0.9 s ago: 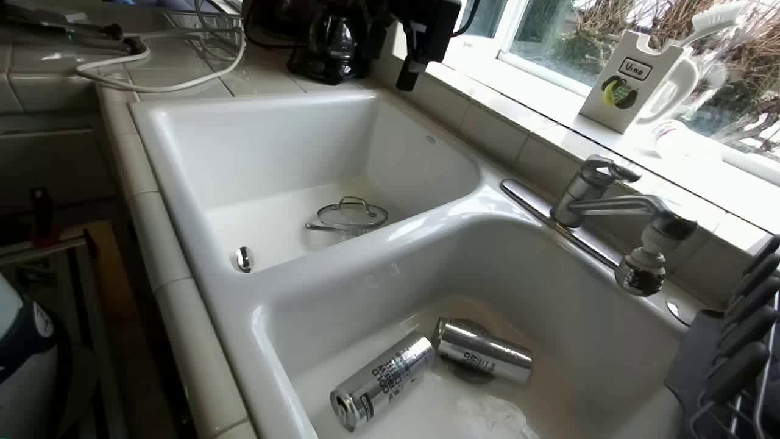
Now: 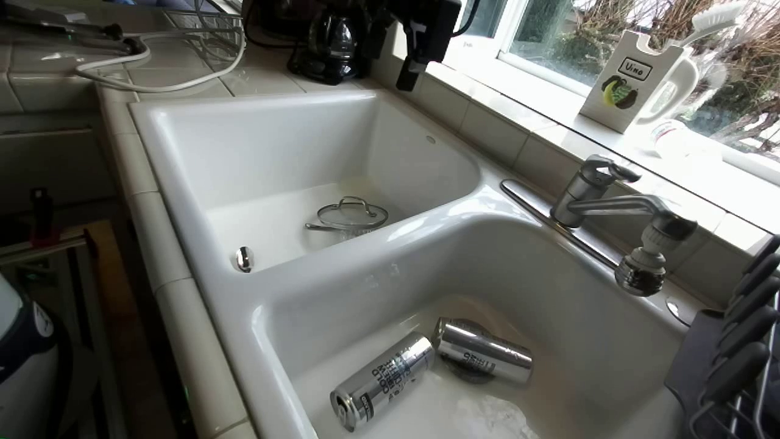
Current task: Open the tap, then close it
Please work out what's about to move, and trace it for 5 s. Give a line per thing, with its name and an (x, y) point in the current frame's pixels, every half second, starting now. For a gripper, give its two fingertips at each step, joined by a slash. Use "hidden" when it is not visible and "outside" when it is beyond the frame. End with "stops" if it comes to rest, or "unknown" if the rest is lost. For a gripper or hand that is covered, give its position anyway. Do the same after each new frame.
chrome tap lever handle: (607, 169) (607, 169) (607, 169) (607, 169) (607, 169) (607, 169) (608, 165) (610, 161) (612, 154) stops
gripper: (405, 91)/(373, 61) (460, 103)/(436, 71) (532, 127)/(520, 90) (576, 156)/(573, 111) (599, 177)/(602, 138) (608, 186)/(612, 153) (625, 173)/(628, 151) (628, 162)/(630, 142) (638, 144)/(636, 126) (641, 133)/(638, 117) (641, 134)/(638, 118)

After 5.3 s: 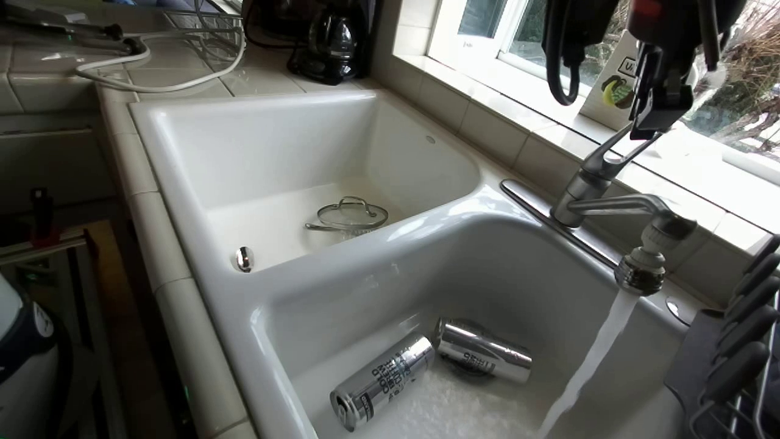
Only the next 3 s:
chrome tap lever handle: (614, 151) (612, 157) (609, 166) stops
gripper: (641, 137)/(639, 121) (624, 152)/(627, 136) (613, 169)/(620, 154) (606, 180)/(614, 165) (604, 181)/(614, 165) (551, 199)/(565, 157) (504, 169)/(496, 126)

